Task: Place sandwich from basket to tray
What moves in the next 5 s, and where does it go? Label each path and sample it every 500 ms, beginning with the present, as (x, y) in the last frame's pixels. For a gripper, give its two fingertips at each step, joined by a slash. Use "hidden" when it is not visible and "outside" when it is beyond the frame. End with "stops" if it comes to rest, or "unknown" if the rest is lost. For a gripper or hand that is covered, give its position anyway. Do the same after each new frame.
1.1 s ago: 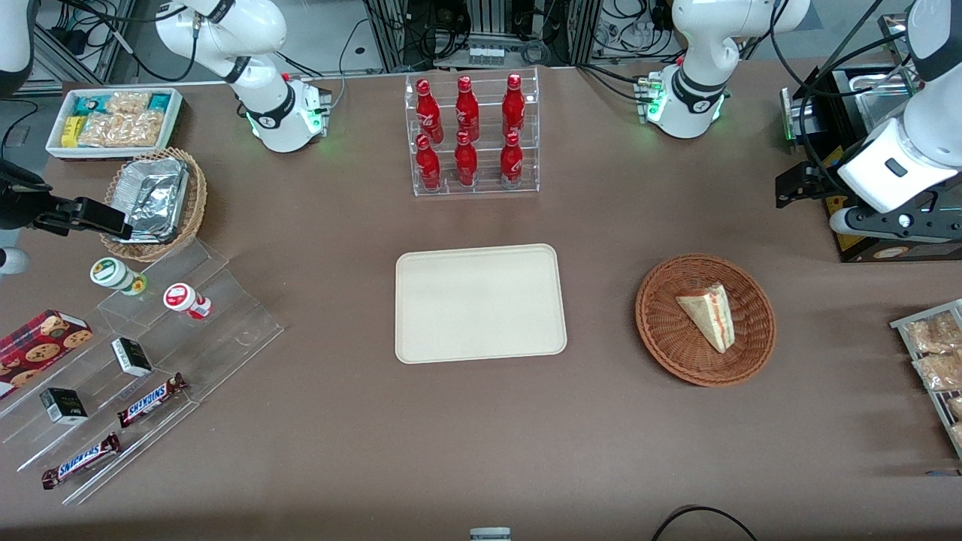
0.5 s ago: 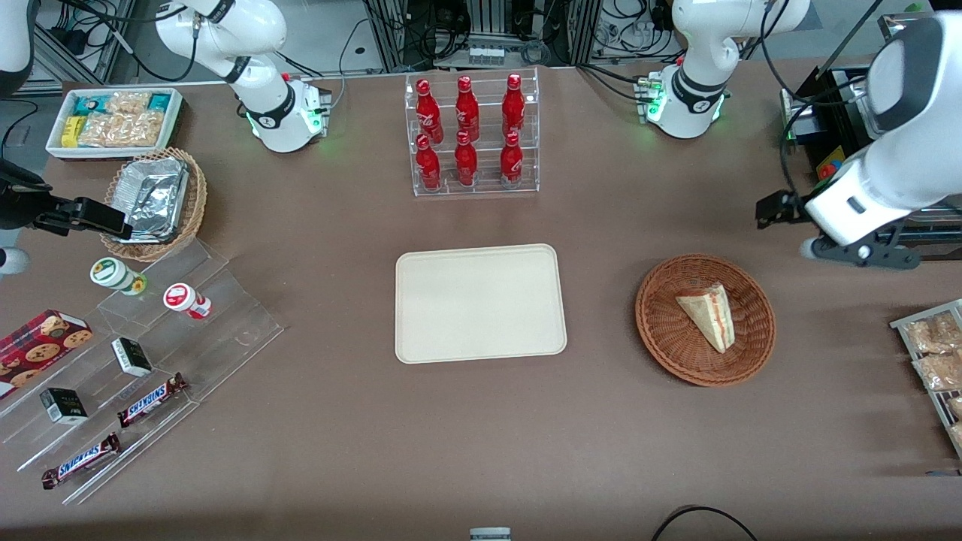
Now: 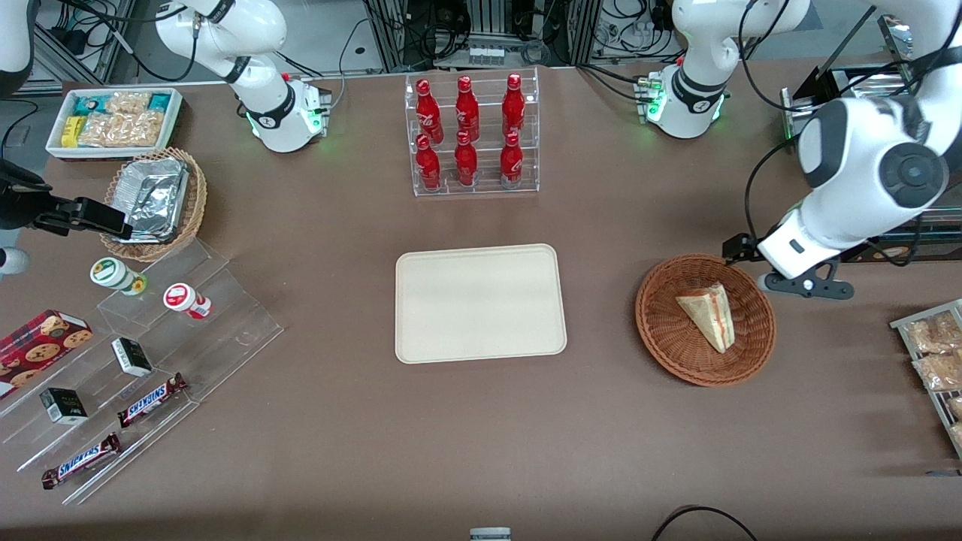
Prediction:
triangular sandwich: (709, 316) (709, 316) (709, 316) (709, 316) (712, 316) (686, 314) (605, 310) (524, 305) (476, 301) stops
gripper: (728, 263)/(777, 269) (714, 292)/(755, 280) (699, 305)/(734, 286) (695, 314)/(728, 295) (702, 308)/(718, 299) (696, 305)/(704, 303) (595, 291)/(603, 290) (513, 281)/(521, 281) (470, 277)/(478, 276) (471, 283)/(479, 282) (467, 288)/(481, 285)

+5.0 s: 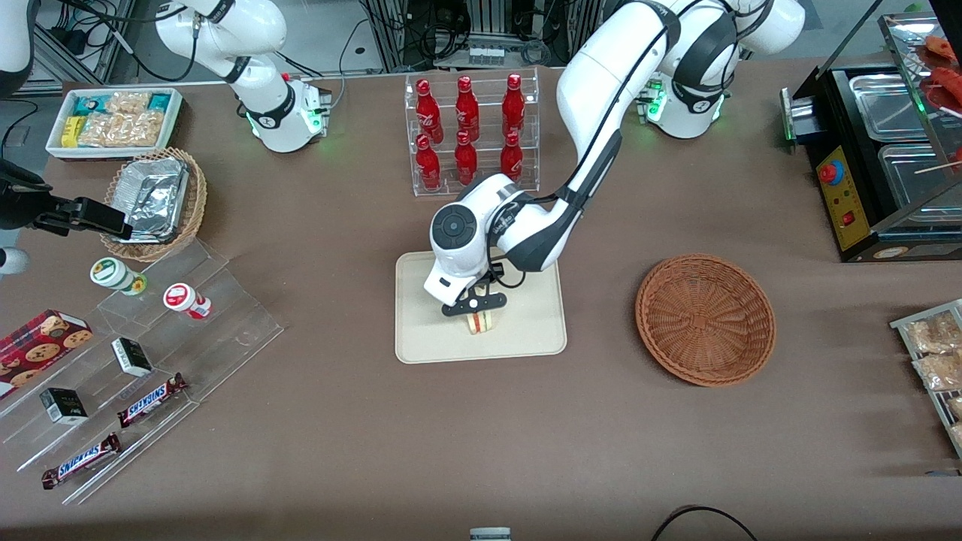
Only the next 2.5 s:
gripper: (467, 288)/(481, 285) (446, 291)/(486, 283) (448, 276)/(492, 267) (511, 283)/(560, 277) (613, 277)/(664, 277) (717, 242)/(772, 247)

